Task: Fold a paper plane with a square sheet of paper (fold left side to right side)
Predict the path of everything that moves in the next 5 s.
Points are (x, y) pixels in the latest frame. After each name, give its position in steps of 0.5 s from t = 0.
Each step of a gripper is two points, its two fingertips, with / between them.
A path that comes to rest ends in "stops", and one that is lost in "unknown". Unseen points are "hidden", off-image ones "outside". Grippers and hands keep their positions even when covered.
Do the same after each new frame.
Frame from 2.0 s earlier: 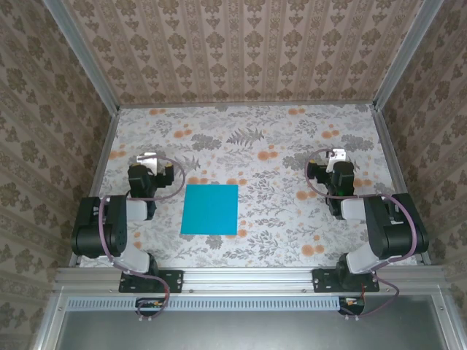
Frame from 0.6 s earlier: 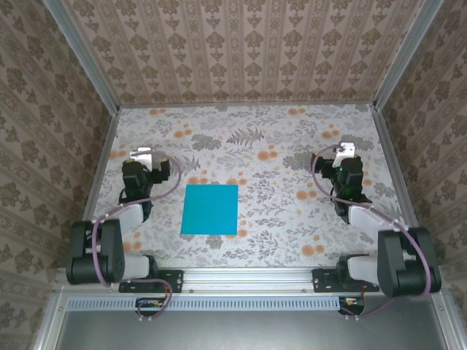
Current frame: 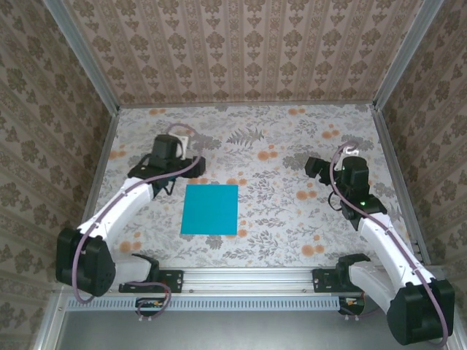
blue square paper: (210, 209) (210, 209) (218, 203) (226, 197) (239, 183) (240, 182) (240, 182) (240, 182) (241, 182) (241, 181) (237, 180)
robot's left gripper: (180, 161)/(200, 162) (218, 202)/(220, 202) (223, 208)/(223, 208) (237, 197)/(237, 197) (250, 183)/(250, 183) (249, 179)/(249, 179) (218, 179)/(231, 180) (218, 194)/(232, 191) stops
robot's right gripper: (311, 159)/(336, 165) (303, 166)/(327, 171) (300, 165)/(325, 170) (299, 166)/(324, 171) (297, 167)/(322, 172) (290, 167)/(315, 170) (270, 162)/(295, 163) (252, 163)/(275, 163) (246, 165)/(269, 164) (239, 171)/(259, 170) (240, 182)/(249, 182)

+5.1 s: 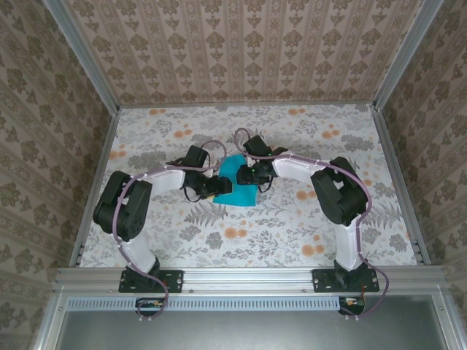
blue square paper: (236, 180) (235, 169) (234, 157) (236, 157) (244, 173) (242, 190) (242, 192) (246, 192) (250, 191) stops
robot's left gripper: (218, 195)/(230, 192) (199, 167)/(211, 162) (211, 148)/(218, 150) (218, 149)/(218, 150) (227, 165)/(227, 165) (225, 185)/(225, 185) (222, 188)/(224, 187) (234, 182)/(241, 179) (243, 184)/(248, 182) stops
robot's right gripper: (240, 182)/(248, 182) (241, 168)/(246, 167) (238, 158)/(240, 157) (241, 157)/(245, 155) (258, 169)/(274, 168) (263, 181)/(271, 181) (258, 189)/(260, 189) (259, 191)/(261, 191) (258, 182)/(264, 183) (248, 180)/(256, 183) (249, 178)/(257, 181)

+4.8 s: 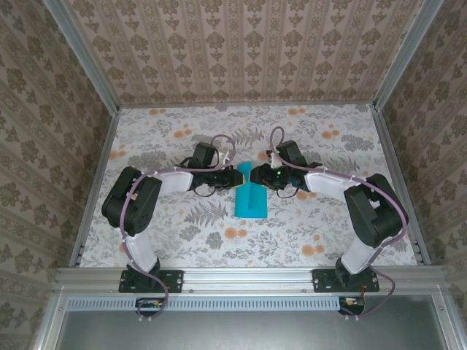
robot's left gripper: (244, 183)/(245, 182) (244, 183)/(245, 182) (238, 186)/(244, 184) (238, 190)/(248, 187) (237, 193)/(246, 191) (238, 193)/(247, 192) stops
robot's right gripper: (250, 179)/(257, 182) (246, 185)/(252, 187) (253, 187)/(253, 187) (260, 190)/(260, 190) (260, 190)/(265, 191) (273, 179)/(292, 184) (278, 174)/(300, 181) stops

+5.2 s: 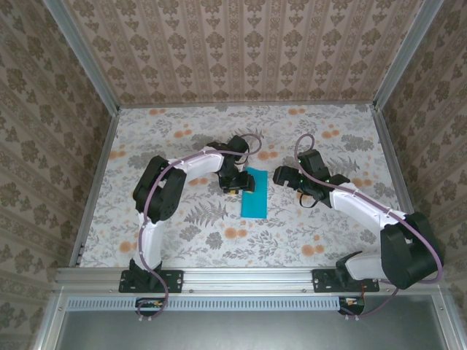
robot's left gripper: (237, 194)/(250, 193) (237, 194)/(250, 193) (237, 194)/(250, 193) (237, 194)/(250, 194) (237, 194)/(250, 194) (237, 194)/(250, 194) (237, 194)/(250, 194) (237, 193)/(251, 192) (238, 183)/(245, 182) (249, 190)/(253, 189) (244, 195)/(248, 194)
robot's right gripper: (278, 176)/(301, 183) (278, 176)/(300, 183) (271, 186)/(283, 190) (265, 188)/(272, 190) (262, 191)/(264, 192) stops

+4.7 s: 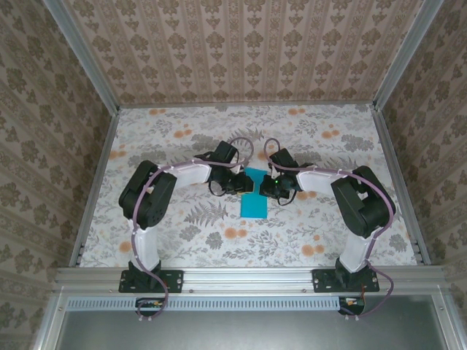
robot's left gripper: (248, 192)/(252, 191) (243, 195)/(247, 194) (234, 195)/(238, 195) (245, 191)/(249, 191) (246, 196)/(250, 196) (245, 196)/(250, 196) (245, 197)/(250, 196) (245, 197)/(249, 197) (242, 208)/(246, 208) (239, 207)/(244, 207) (246, 204)/(251, 204)
robot's right gripper: (261, 194)/(264, 194) (262, 194)/(264, 194) (261, 194)/(263, 194) (261, 194)/(263, 194) (261, 194)/(263, 194) (258, 183)/(260, 183) (253, 180)/(254, 180) stops

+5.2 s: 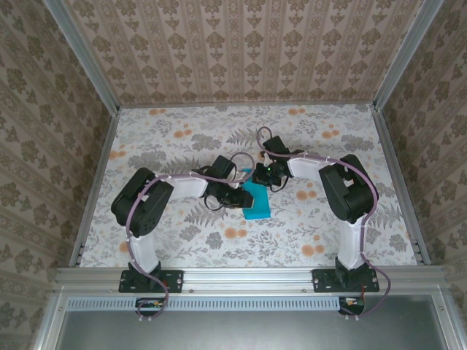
robot's left gripper: (247, 206)/(252, 206) (245, 214)/(249, 214) (243, 218)/(247, 218) (248, 193)/(253, 192) (247, 199)/(252, 199) (247, 199)/(251, 199) (247, 199)/(252, 199) (250, 187)/(255, 186) (248, 188)/(251, 188) (244, 185)/(246, 185) (243, 175)/(246, 174)
robot's right gripper: (255, 182)/(256, 182) (255, 182)/(256, 183) (255, 182)/(256, 183) (255, 182)/(256, 183) (255, 181)/(257, 182) (260, 184)/(262, 185) (263, 207)/(265, 207) stops

